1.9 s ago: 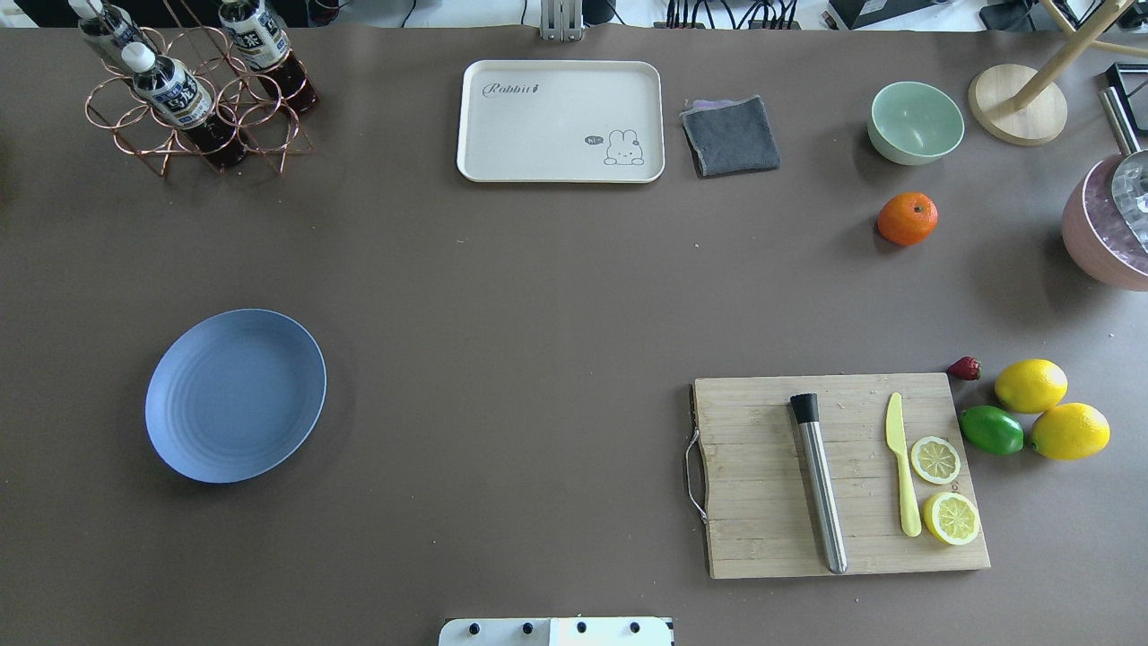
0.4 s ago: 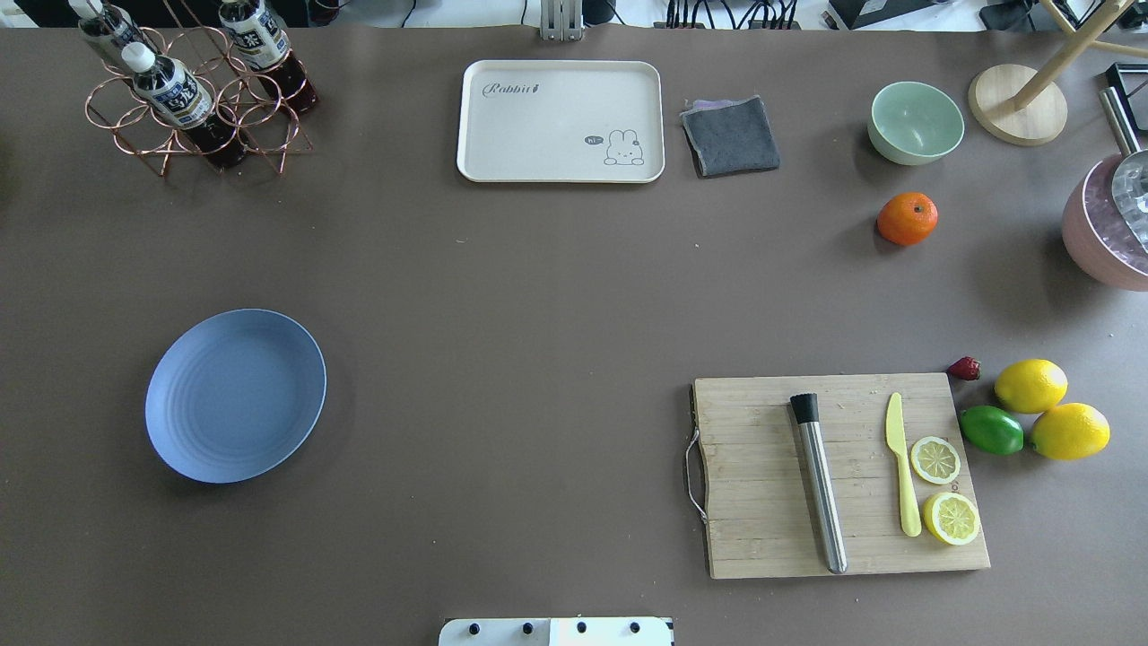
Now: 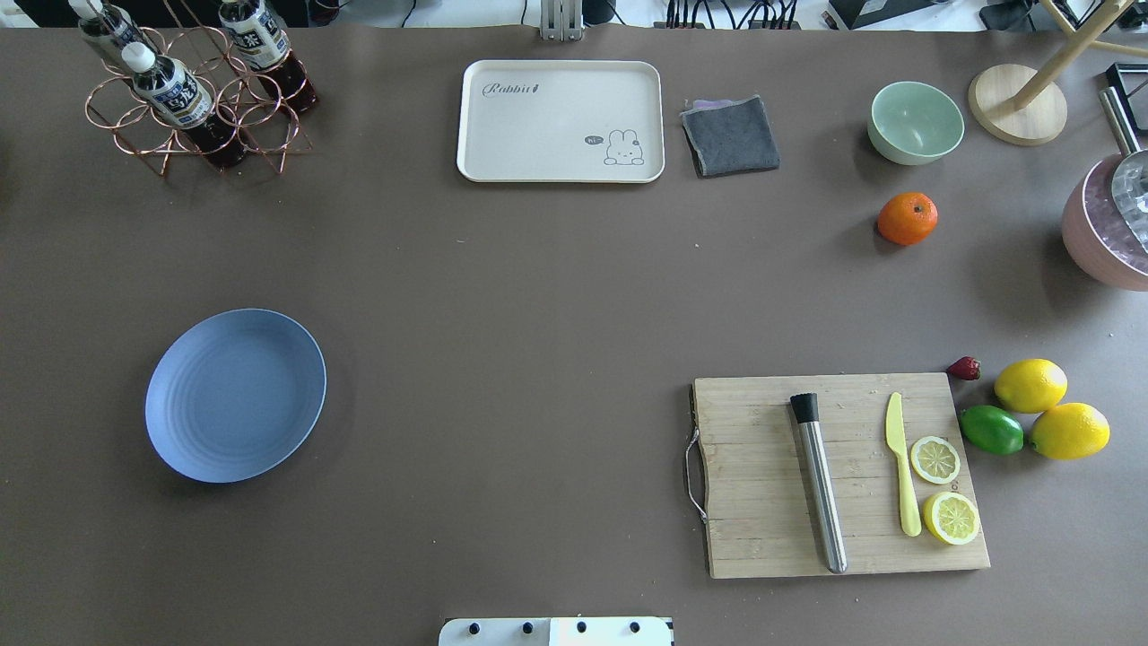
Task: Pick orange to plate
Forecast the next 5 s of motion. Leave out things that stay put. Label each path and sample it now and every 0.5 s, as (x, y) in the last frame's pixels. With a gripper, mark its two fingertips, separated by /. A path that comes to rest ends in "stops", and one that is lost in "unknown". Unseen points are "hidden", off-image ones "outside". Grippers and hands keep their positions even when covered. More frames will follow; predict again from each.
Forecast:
blue plate: (237, 395) (237, 395) (237, 395) (237, 395) (237, 395) (237, 395) (237, 395) (243, 402) (333, 355) (424, 331) (531, 332)
robot's left gripper: outside outside outside outside (58, 354)/(109, 349) (128, 381)/(167, 380) (151, 397)/(179, 398) (166, 398)/(169, 398) (240, 361)/(242, 361) (373, 329)/(375, 328) (452, 337)/(455, 336)
robot's right gripper: outside outside outside (1078, 262)/(1145, 257) (1037, 276)/(1106, 271) (1028, 277)/(1097, 271) (1026, 278)/(1094, 271) stops

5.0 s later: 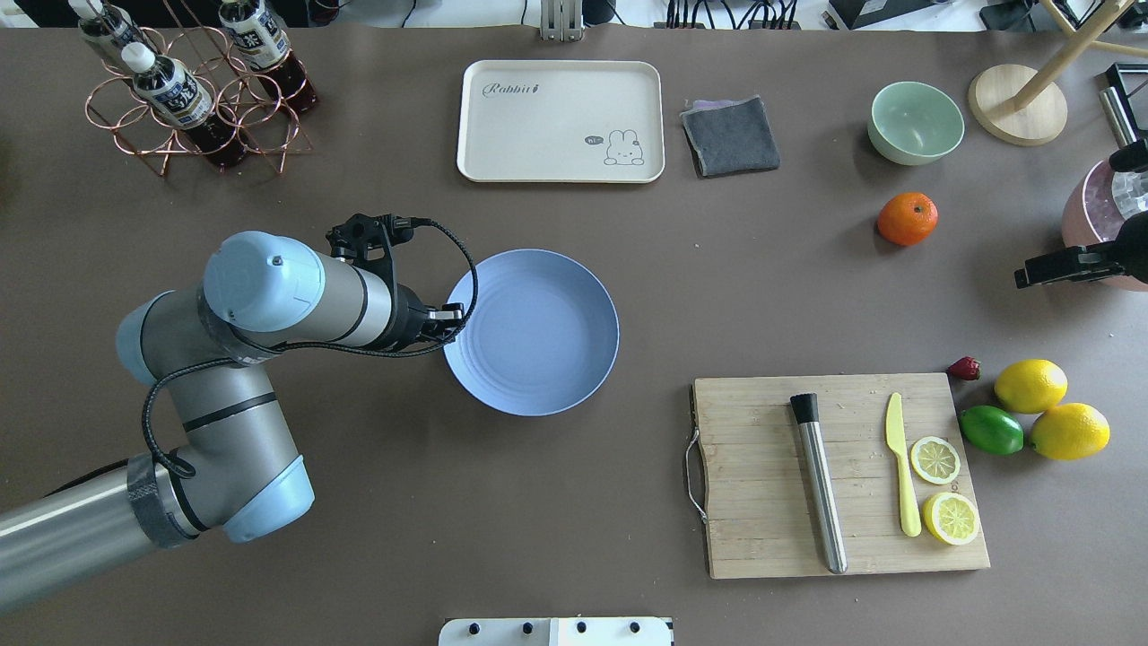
orange: (908, 217) (908, 217) (908, 217) (908, 217) (908, 217) (908, 217) (908, 217) (903, 219) (859, 214) (769, 203) (635, 260)
robot's left gripper: (452, 337)/(455, 336) (446, 325)/(475, 320) (284, 262)/(345, 253) outside/(54, 225) outside outside stops
robot's right gripper: (1020, 280)/(1088, 274) (1006, 276)/(1073, 268) (951, 244)/(1017, 239) (906, 232)/(972, 228) (894, 208)/(958, 205) (901, 203)/(963, 200) (884, 208)/(944, 207) (873, 219)/(932, 216) (861, 224)/(911, 221) (737, 201)/(787, 205) (574, 240)/(626, 253)

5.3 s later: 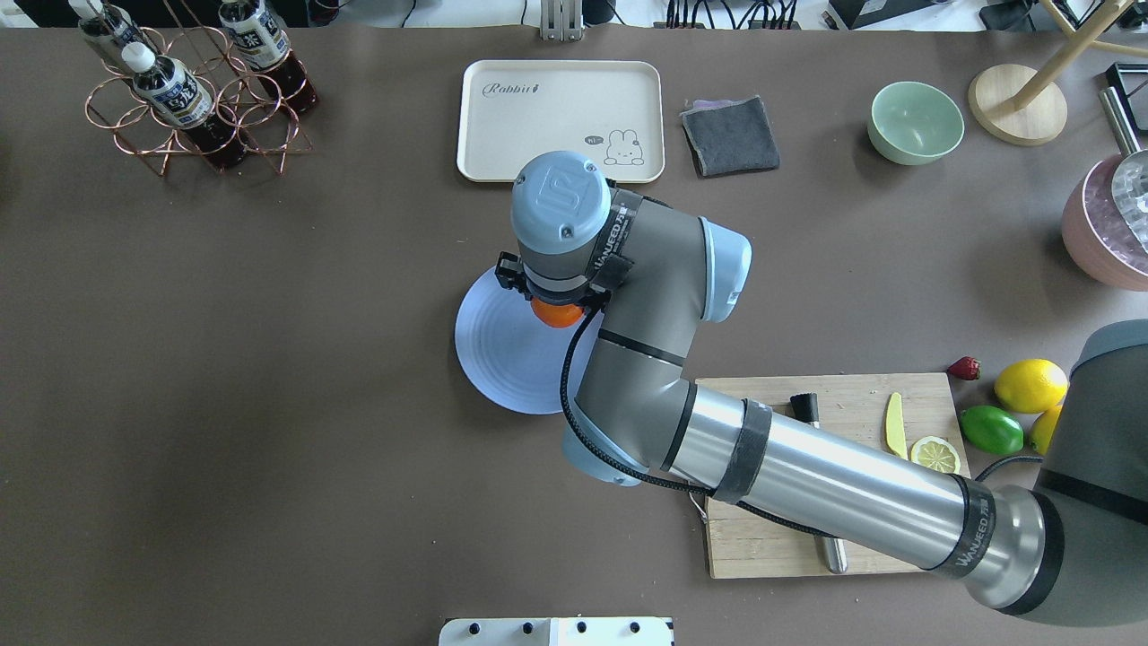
orange: (560, 300) (545, 332) stops
robot's right gripper: (533, 292)/(585, 305) (518, 328)/(569, 340) (506, 312)/(572, 324) (622, 215)/(694, 218) (955, 175)/(1026, 158) outside outside outside outside outside outside

